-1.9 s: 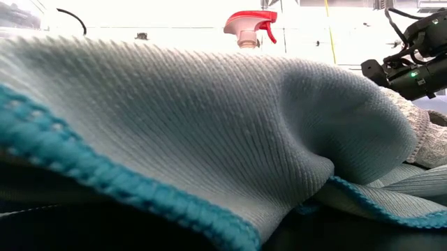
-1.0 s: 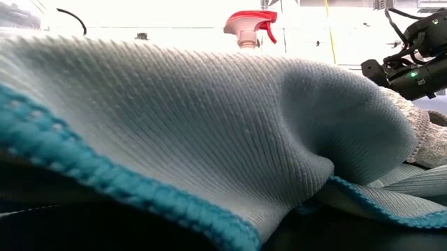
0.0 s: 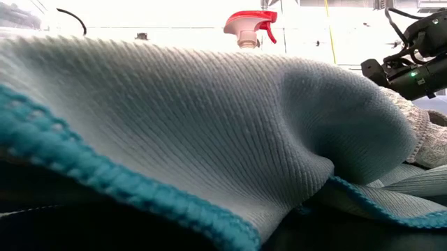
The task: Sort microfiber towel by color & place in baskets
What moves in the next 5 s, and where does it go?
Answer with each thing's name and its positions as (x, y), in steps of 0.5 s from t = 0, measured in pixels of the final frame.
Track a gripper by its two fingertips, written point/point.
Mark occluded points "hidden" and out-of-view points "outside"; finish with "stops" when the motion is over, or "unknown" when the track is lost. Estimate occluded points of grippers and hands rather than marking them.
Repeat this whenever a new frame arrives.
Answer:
robot's right gripper: (345, 105)/(355, 114) (336, 82)/(342, 98) (332, 18)/(328, 38) outside/(322, 2) outside outside outside outside/(347, 12) (362, 48)/(345, 69) (367, 108)/(363, 118) (385, 128)/(387, 133)

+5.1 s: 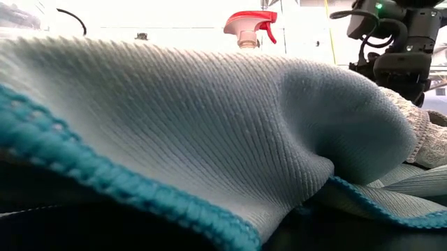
gray microfiber towel: hidden hidden hidden hidden (339, 88) (319, 64) (296, 36) (297, 34) (301, 52) hidden hidden
robot's right gripper: (386, 130)/(388, 134) (406, 153)/(409, 153) (404, 179)/(406, 178) (379, 155)/(379, 155) (324, 87)/(324, 87) (294, 37)/(294, 37) (293, 12)/(293, 12) (296, 4)/(296, 4) (299, 33)/(299, 33) (303, 61)/(303, 61) (305, 71)/(305, 71)

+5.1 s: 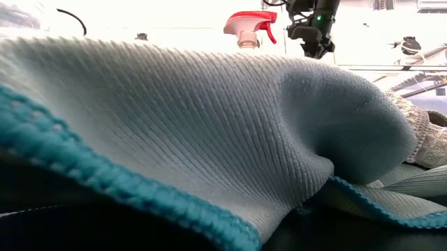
robot's left gripper: (120, 96)/(126, 81) (120, 96)/(126, 81) (121, 93)/(126, 78) (121, 86)/(126, 70) (121, 83)/(126, 67) (122, 80)/(127, 66) (129, 81)/(137, 73) (138, 109)/(149, 106) (138, 127)/(150, 126) (135, 130)/(147, 130) (140, 142)/(152, 143)
robot's right gripper: (306, 72)/(307, 72) (311, 84)/(311, 84) (310, 85)/(312, 86) (307, 79)/(312, 81) (309, 52)/(314, 57) (308, 20)/(310, 31) (306, 11)/(307, 23) (306, 11)/(307, 24) (306, 12)/(307, 24) (306, 12)/(307, 23) (307, 7)/(307, 20)

